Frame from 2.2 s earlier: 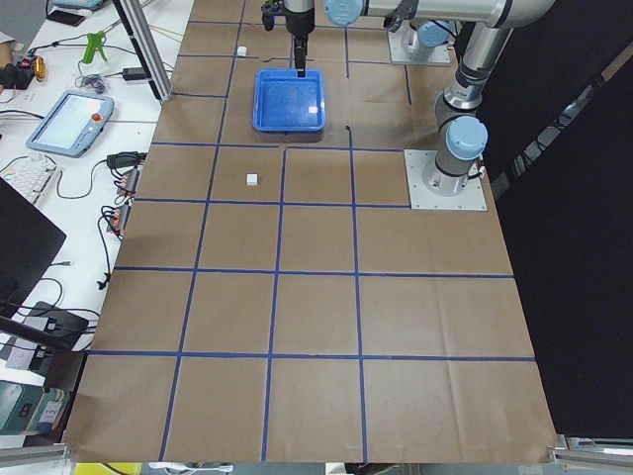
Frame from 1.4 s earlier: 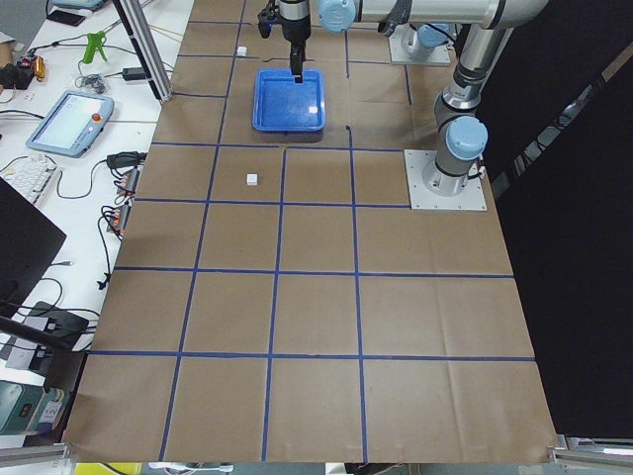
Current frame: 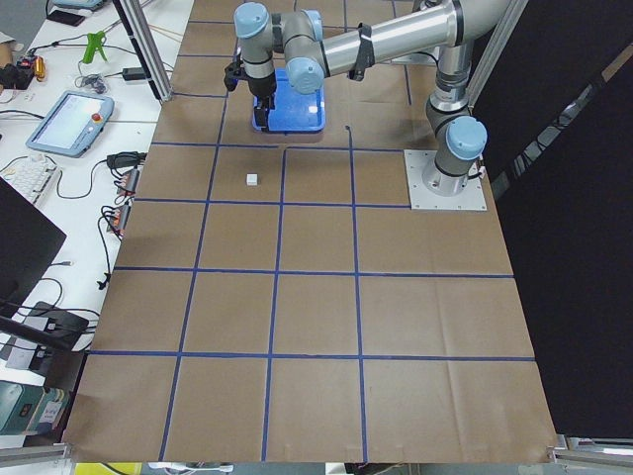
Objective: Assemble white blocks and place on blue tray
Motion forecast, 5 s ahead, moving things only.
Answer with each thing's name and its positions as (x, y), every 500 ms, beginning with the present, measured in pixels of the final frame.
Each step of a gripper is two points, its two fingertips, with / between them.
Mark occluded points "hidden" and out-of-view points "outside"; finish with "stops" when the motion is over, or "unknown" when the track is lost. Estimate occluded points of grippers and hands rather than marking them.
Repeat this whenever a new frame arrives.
white block: (252, 179) (252, 179) (252, 179) (252, 179) (252, 179) (252, 170) (260, 140) (275, 108) (282, 106) (290, 103) (290, 103)
robot's left gripper: (267, 131)/(272, 110) (250, 157)/(255, 136) (248, 177)/(253, 157) (252, 186)/(256, 166) (252, 183)/(254, 175) (249, 176)/(254, 169) (253, 141)/(262, 138) (273, 106)/(282, 105) (282, 104)/(291, 104) (287, 103)/(295, 103) (288, 105)/(296, 104)
robot's right gripper: outside outside outside outside (251, 10)/(230, 10) (253, 28)/(233, 27) (256, 42)/(236, 40) (255, 48)/(236, 45) (258, 52)/(239, 50) (257, 53)/(239, 50) (251, 53)/(241, 52)

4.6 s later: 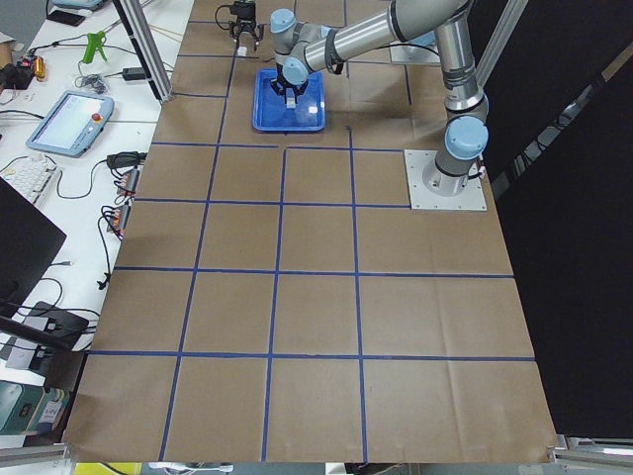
white block: (241, 50) (241, 49) (241, 49) (248, 48) (254, 48) (261, 54) (268, 73) (275, 87) (281, 93) stops
robot's left gripper: (287, 104)/(296, 103) (288, 105)/(296, 104) (283, 103)/(300, 102) (282, 85)/(304, 83) (300, 59)/(326, 54) (313, 49)/(337, 40) (302, 53)/(318, 39) (308, 56)/(311, 36) (311, 57)/(309, 36) (310, 64)/(307, 43) (309, 67)/(306, 46)
robot's right gripper: (256, 53)/(239, 51) (250, 53)/(241, 52) (247, 51)/(240, 49) (242, 41)/(234, 39) (252, 38)/(244, 37) (268, 56)/(259, 56) (273, 76)/(265, 76) (282, 90)/(274, 89) (288, 96)/(279, 95) stops

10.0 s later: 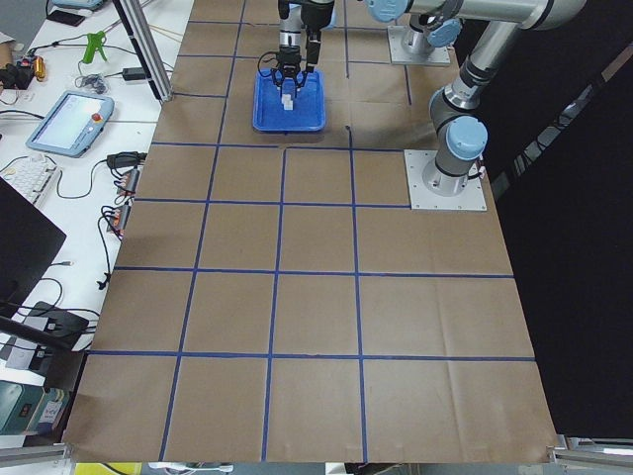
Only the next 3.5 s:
robot's right gripper: (296, 100)/(283, 99) (296, 100)/(283, 99) (298, 94)/(276, 92) (298, 74)/(277, 72) (293, 42)/(275, 36) (299, 10)/outside outside outside

